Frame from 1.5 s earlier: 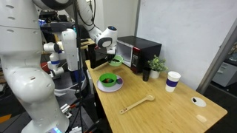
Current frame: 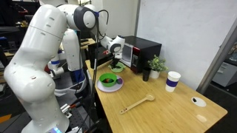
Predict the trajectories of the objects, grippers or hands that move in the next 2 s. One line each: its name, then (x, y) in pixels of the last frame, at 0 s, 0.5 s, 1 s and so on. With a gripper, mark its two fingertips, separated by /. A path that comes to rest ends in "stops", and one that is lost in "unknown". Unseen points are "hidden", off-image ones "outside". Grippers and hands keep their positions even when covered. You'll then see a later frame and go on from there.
gripper: (113, 69)/(114, 68) (111, 69)/(114, 67) (108, 66)/(113, 63) (106, 63)/(110, 60) (104, 61)/(106, 58)

